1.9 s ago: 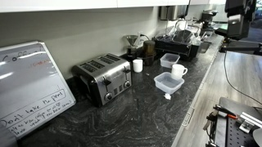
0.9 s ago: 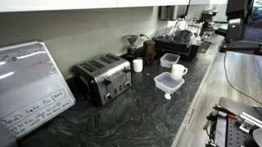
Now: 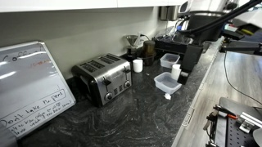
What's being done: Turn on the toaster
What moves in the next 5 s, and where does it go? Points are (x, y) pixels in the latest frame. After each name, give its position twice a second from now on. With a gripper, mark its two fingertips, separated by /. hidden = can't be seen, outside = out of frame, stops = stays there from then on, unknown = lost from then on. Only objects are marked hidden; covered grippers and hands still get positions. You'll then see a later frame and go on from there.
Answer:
gripper: (187, 73)/(182, 82) (170, 74)/(164, 84) (162, 76)/(155, 86) (148, 81)/(138, 89) (151, 68)/(139, 71) (152, 68)/(140, 70) (150, 71)/(138, 74) (154, 81)/(141, 88) (147, 86)/(134, 94) (143, 85)/(130, 93) (142, 85)/(129, 93)

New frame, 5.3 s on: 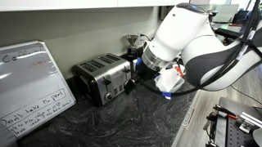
gripper: (139, 83)/(127, 92) (132, 82)/(126, 87) (125, 87)/(125, 88) (120, 88)/(120, 88) (122, 86)/(122, 87) (127, 85)/(127, 85) (128, 86)/(128, 86) (119, 86)/(119, 86) (120, 85)/(120, 85) (130, 85)/(130, 85) (130, 88)/(130, 88)

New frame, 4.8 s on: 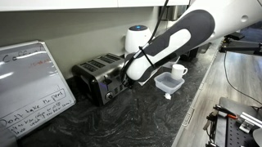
gripper: (131, 87)/(131, 87) (127, 87)/(127, 87) (123, 85)/(123, 85) (123, 85)/(123, 85) (124, 87)/(124, 87) (121, 87)/(121, 87) (121, 87)/(121, 87) (122, 87)/(122, 87) (122, 85)/(122, 85) (122, 84)/(122, 84) (124, 82)/(124, 82)

